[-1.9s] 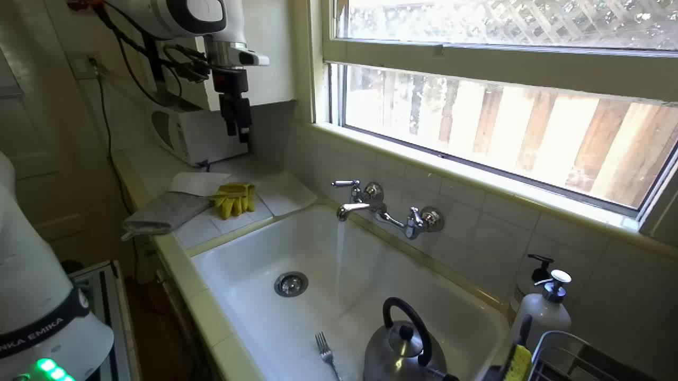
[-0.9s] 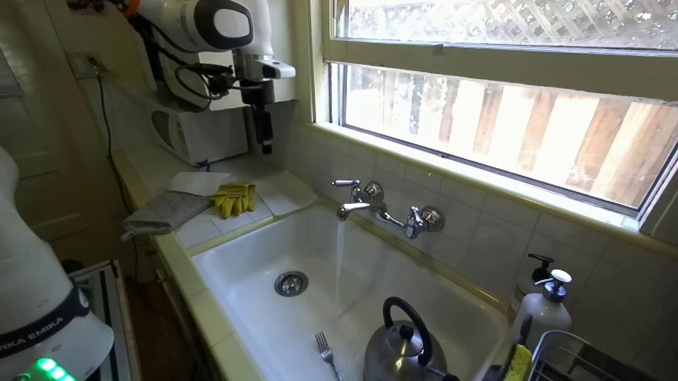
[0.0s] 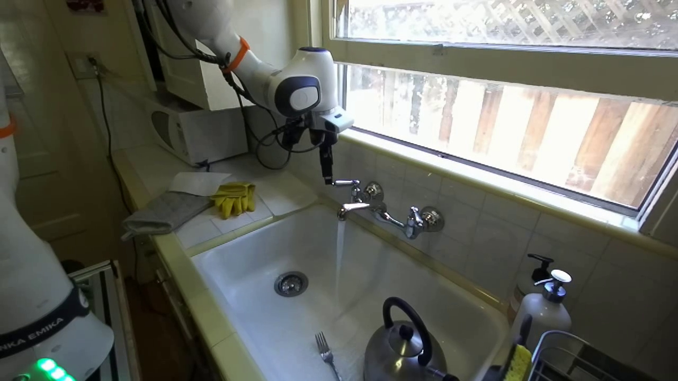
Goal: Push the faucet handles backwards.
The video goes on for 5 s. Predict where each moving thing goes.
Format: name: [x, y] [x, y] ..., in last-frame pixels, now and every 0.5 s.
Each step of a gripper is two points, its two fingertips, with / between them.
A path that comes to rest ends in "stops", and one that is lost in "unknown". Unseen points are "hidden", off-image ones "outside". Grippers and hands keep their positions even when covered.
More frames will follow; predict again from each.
gripper: [329, 184]/[328, 167] [334, 187]/[332, 172] [335, 189]/[333, 178] [338, 191]/[337, 185] [339, 190]/[338, 185] [338, 189]/[337, 185] [337, 186]/[339, 182] [339, 183]/[343, 179] [342, 181]/[348, 178] stops

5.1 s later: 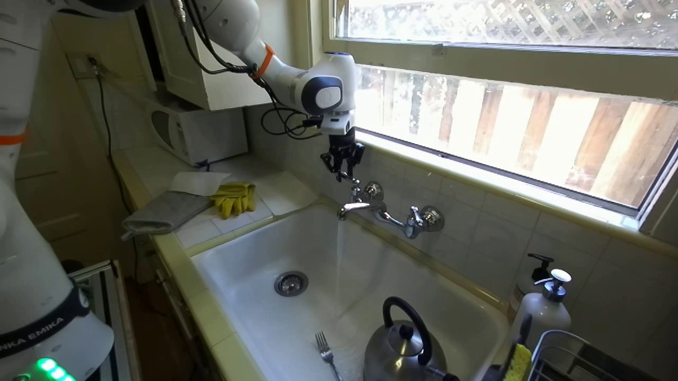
gripper: [340, 181]/[349, 178] [332, 183]/[354, 175] [323, 177]/[346, 167] [318, 172]/[337, 157] [322, 178]/[331, 159] [327, 187]/[330, 166] [336, 185]/[332, 165] [371, 192]/[348, 176] [394, 206]/[359, 193] [401, 208]/[365, 195] [417, 209]/[376, 205]

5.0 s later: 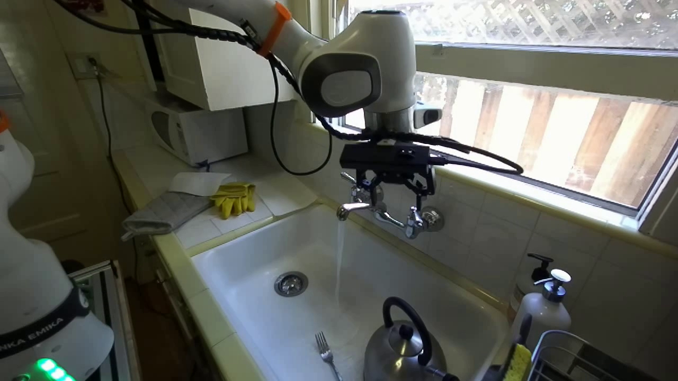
gripper: [417, 209]/[376, 205] [430, 211]/[390, 214] [435, 214]/[396, 219] [428, 218]/[406, 222] [422, 220]/[413, 222] [424, 220]/[416, 222] [429, 219]/[422, 222] [431, 217]/[427, 222] [431, 217]/[428, 221] [431, 217]/[428, 221] [441, 212]/[434, 224]

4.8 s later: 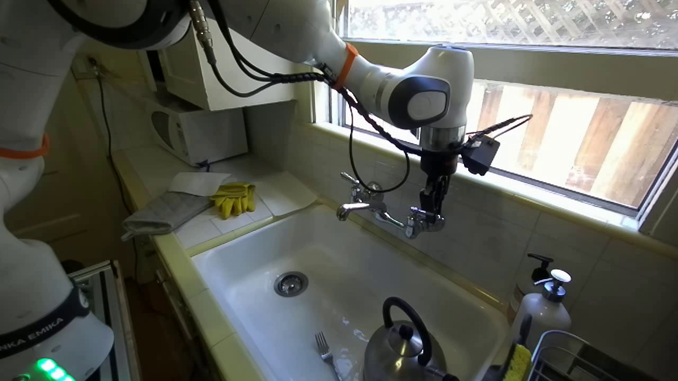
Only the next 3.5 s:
gripper: [435, 215]/[430, 222] [445, 207]/[435, 224] [448, 206]/[436, 224] [448, 194]/[425, 210] [433, 181]/[396, 191] [395, 174]/[354, 176] [365, 175]/[330, 169] [357, 177]/[332, 167]

